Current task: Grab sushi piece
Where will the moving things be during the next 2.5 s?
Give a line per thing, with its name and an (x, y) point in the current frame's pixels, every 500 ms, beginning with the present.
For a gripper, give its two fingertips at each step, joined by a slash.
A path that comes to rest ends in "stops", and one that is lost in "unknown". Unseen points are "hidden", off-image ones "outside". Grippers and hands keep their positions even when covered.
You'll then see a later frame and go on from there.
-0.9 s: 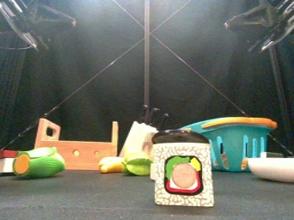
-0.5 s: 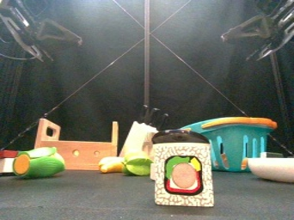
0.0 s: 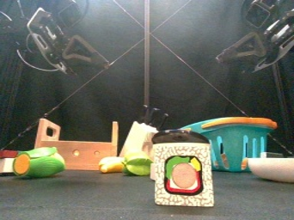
left gripper: (109, 66)/(107, 68) (128, 102)/(125, 112) (148, 136)/(145, 148) (167, 158)/(158, 164) (169, 173)/(159, 172) (160, 173)/(154, 170)

